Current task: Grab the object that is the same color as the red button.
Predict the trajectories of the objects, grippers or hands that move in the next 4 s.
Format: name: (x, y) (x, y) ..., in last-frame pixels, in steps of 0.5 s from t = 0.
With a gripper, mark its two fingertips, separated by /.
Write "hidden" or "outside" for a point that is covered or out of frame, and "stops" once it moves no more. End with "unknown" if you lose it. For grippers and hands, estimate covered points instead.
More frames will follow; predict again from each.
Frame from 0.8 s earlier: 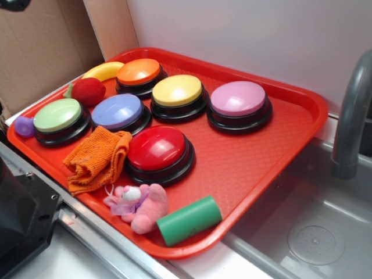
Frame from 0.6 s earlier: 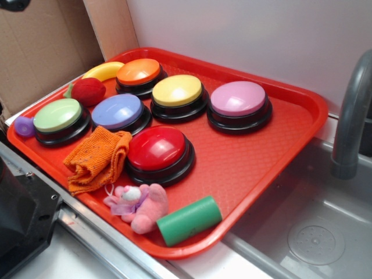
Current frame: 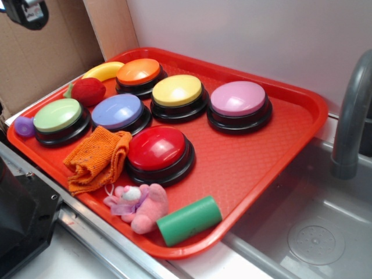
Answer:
red plush strawberry: (87, 92) (87, 92) (87, 92) (87, 92) (87, 92) (88, 92) (87, 91) (82, 81) (83, 43)
robot's right gripper: (6, 11)/(33, 24) (22, 24)/(42, 41) (48, 32)/(62, 54) (69, 55)/(80, 78) (82, 78)/(92, 99) (85, 82)/(95, 101) (88, 86)/(94, 99) (79, 83)/(88, 92) (80, 40)/(92, 47)

